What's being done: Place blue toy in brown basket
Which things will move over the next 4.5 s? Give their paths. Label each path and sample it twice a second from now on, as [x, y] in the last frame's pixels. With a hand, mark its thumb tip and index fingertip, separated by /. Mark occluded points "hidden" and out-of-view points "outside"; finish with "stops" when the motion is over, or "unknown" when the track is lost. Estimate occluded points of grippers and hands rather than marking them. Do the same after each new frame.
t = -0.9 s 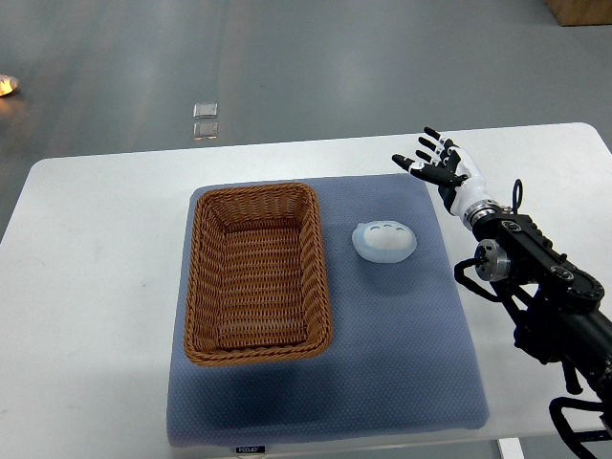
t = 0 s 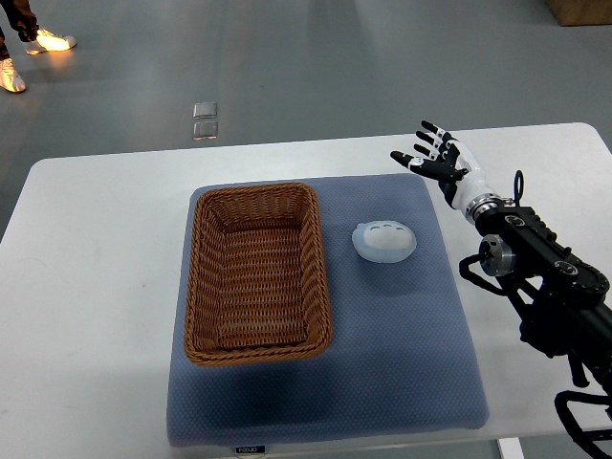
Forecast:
light blue plush toy: [384, 241] [384, 241] [384, 241] [384, 241] [387, 240] [334, 182] [238, 231] [240, 281] [246, 288] [251, 293]
white and black robot hand: [391, 154]/[423, 123] [382, 160]/[380, 104] [375, 221]/[335, 166] [390, 262]/[343, 218] [386, 249]/[363, 222] [333, 190]/[313, 163] [245, 232]/[208, 204] [273, 231]/[219, 187] [334, 174]/[325, 139] [386, 134]/[414, 106]

